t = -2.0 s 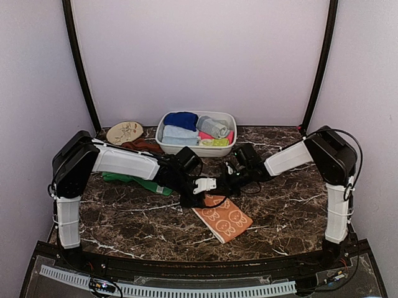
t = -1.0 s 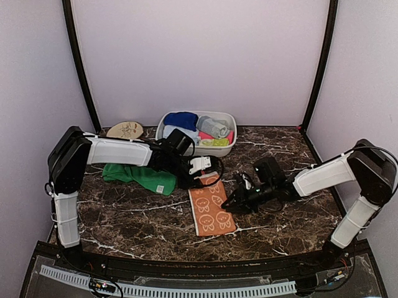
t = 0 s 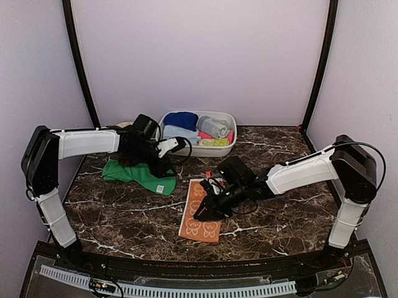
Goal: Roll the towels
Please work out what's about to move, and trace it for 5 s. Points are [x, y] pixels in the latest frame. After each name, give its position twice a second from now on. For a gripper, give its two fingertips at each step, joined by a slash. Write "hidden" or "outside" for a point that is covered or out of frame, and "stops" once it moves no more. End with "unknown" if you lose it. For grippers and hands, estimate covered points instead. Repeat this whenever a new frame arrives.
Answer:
orange bunny-print towel: [203, 210] [203, 210] [202, 210] [196, 204] [192, 201] [192, 201] [199, 197] [204, 193] stops
robot's left gripper: [172, 165]/[177, 175] [165, 166]/[169, 179] [164, 171]/[167, 184] [167, 177]/[168, 190] [169, 183]/[169, 196] [166, 185]/[166, 199] [164, 187]/[163, 201] [167, 191]/[165, 206] [156, 188]/[157, 202] [152, 183]/[154, 197] [153, 187]/[155, 200]
robot's right gripper: [194, 219]/[198, 220] [189, 223]/[192, 224] [211, 196]/[215, 198] [205, 197]/[208, 198] [199, 184]/[202, 186] [190, 181]/[193, 183] [205, 178]/[207, 179] [209, 168]/[218, 172] [215, 184]/[239, 171] [218, 197]/[238, 177] [209, 228]/[217, 207]

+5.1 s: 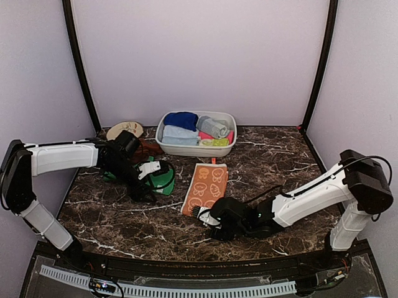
orange bunny-print towel: [206, 191] [206, 191] [206, 189] [205, 192] [205, 194] [205, 195] [206, 194] [203, 199] [200, 205] stops
robot's left gripper: [153, 188]/[156, 201] [153, 190]/[155, 202] [155, 186]/[157, 199] [162, 190]/[161, 204] [181, 201]/[178, 217] [187, 210]/[184, 220] [190, 211]/[189, 215] [187, 217]/[187, 217] [183, 225]/[183, 225] [187, 221]/[187, 222] [187, 222]/[187, 222]
robot's right gripper: [209, 229]/[216, 209] [207, 222]/[210, 210] [208, 214]/[209, 213] [205, 216]/[205, 216] [204, 217]/[204, 217] [204, 217]/[204, 217] [205, 215]/[205, 215] [218, 192]/[226, 190] [235, 187]/[254, 177] [212, 235]/[219, 215] [199, 229]/[204, 216]

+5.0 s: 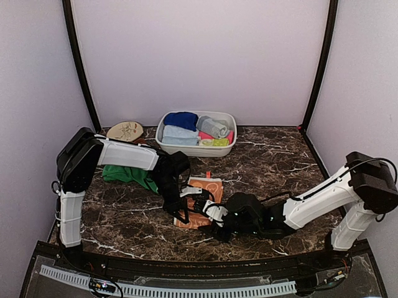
robot's left gripper: [187, 222]/[187, 222] [187, 221]/[187, 222] [186, 211]/[185, 219] [183, 209]/[179, 220] [187, 212]/[182, 223] [185, 214]/[181, 225] [186, 218]/[185, 219] [182, 227]/[181, 228] [183, 222]/[183, 223] [182, 224]/[181, 224] [175, 214]/[173, 223]
robot's right gripper: [199, 229]/[204, 216] [203, 218]/[205, 215] [206, 221]/[206, 220] [206, 219]/[206, 219] [204, 218]/[204, 218] [205, 218]/[205, 218] [213, 207]/[218, 204] [230, 196]/[246, 182] [209, 238]/[213, 216] [197, 234]/[197, 225] [197, 221]/[198, 220]

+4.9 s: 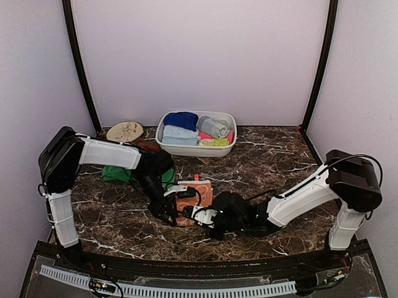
orange bunny-print towel: [193, 203] [193, 201] [193, 201] [193, 200] [195, 198] [197, 197] [200, 195] [193, 206] [190, 212] stops
robot's left gripper: [177, 218]/[175, 225] [174, 208]/[172, 219] [180, 205]/[177, 217] [176, 190]/[175, 203] [186, 208]/[182, 219] [189, 204]/[185, 215] [190, 205]/[190, 207] [184, 220]/[184, 221] [182, 224]/[182, 225] stops
robot's right gripper: [196, 223]/[196, 222] [199, 216]/[199, 215] [198, 216]/[198, 216] [199, 216]/[199, 216] [200, 212]/[200, 212] [200, 211]/[200, 211] [203, 201]/[207, 203] [229, 165]/[250, 163] [218, 212]/[231, 190] [196, 239]/[195, 219] [191, 226]/[191, 219]

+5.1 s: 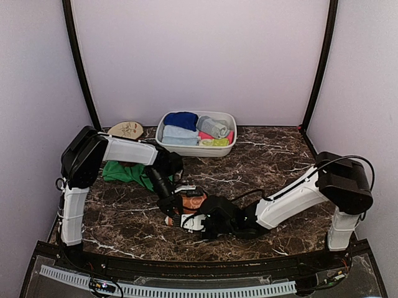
robot's left gripper: [181, 220]/[180, 223] [166, 205]/[164, 214] [173, 206]/[170, 218] [178, 206]/[176, 214] [181, 209]/[181, 211] [180, 217]/[180, 218] [181, 218]/[181, 219] [181, 219]/[181, 219] [179, 218]/[179, 220] [166, 203]/[163, 211] [168, 200]/[164, 213]
robot's right gripper: [190, 222]/[191, 219] [191, 216]/[191, 215] [184, 213]/[185, 213] [187, 213]/[187, 214] [194, 200]/[207, 197] [227, 157]/[249, 152] [209, 217]/[219, 192] [194, 237]/[192, 216] [190, 224]/[190, 215] [187, 216]/[187, 214] [184, 214]/[185, 213]

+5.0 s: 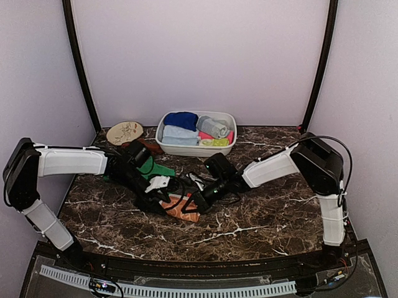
orange bunny-print towel: [182, 207] [186, 212] [188, 212] [187, 211] [187, 210] [185, 208] [184, 207] [185, 207] [186, 208] [184, 178] [175, 120]
robot's left gripper: [169, 202]/[165, 214] [178, 208]/[176, 213] [182, 210]/[181, 213] [183, 211]/[183, 213] [183, 209]/[182, 214] [164, 189]/[163, 204] [175, 191]/[170, 213] [184, 192]/[178, 214] [184, 201]/[179, 216] [183, 200]/[182, 204] [168, 105]/[169, 109]
robot's right gripper: [184, 214]/[185, 213] [188, 215]/[189, 215] [208, 205]/[214, 197] [194, 227]/[195, 211] [193, 218]/[193, 207] [190, 215]/[192, 209] [190, 210]/[192, 207] [188, 212]/[190, 209] [188, 212]/[189, 210] [204, 189]/[208, 187] [235, 156]/[239, 154]

